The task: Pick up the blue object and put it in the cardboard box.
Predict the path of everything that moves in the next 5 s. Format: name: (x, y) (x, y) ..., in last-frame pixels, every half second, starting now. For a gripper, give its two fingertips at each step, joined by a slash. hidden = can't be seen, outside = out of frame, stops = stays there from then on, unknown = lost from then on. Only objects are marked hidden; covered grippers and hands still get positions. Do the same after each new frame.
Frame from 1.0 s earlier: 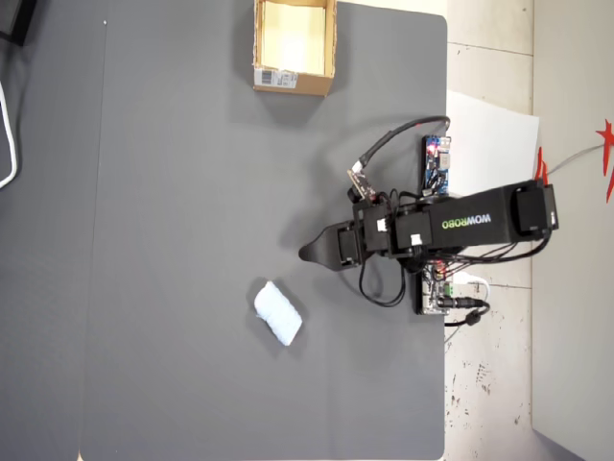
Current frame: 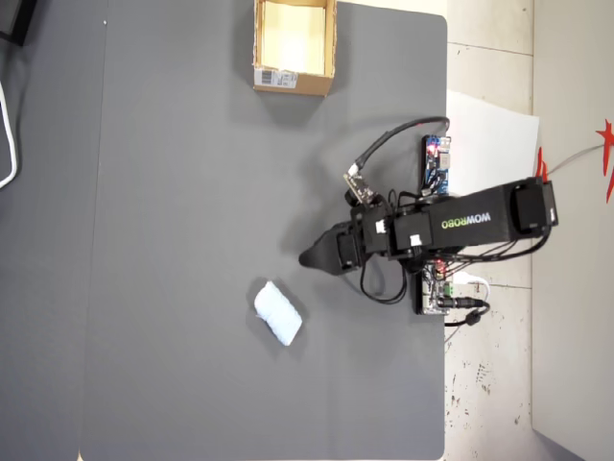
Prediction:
light blue sponge: (278, 313) (278, 313) (278, 313) (279, 309) (283, 286) (287, 264) (299, 210) (301, 134) (295, 65) (287, 41) (272, 47)
black robot gripper: (299, 259)/(301, 259) (299, 282)/(302, 281) (289, 311)/(298, 303) (274, 334)/(293, 317) (278, 310)/(293, 298) (282, 286)/(293, 279) (288, 223)/(297, 222) (288, 132)/(297, 139) (288, 46)/(295, 63) (291, 15)/(297, 44) (281, 71)/(288, 96)

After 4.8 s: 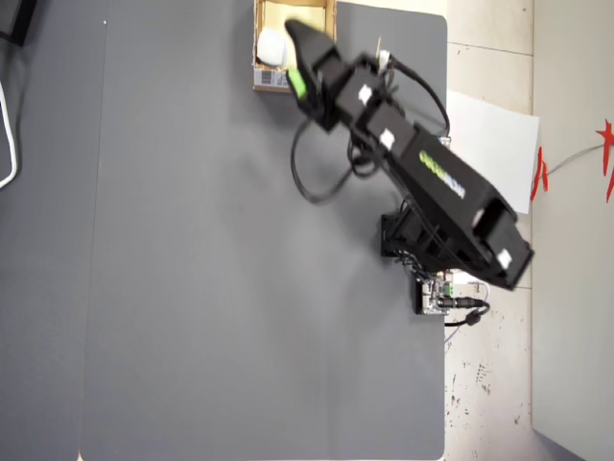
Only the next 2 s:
black robot gripper: (286, 22)/(293, 59) (273, 145)/(281, 152) (287, 203)/(291, 204) (298, 218)/(301, 218) (298, 219)/(301, 219)

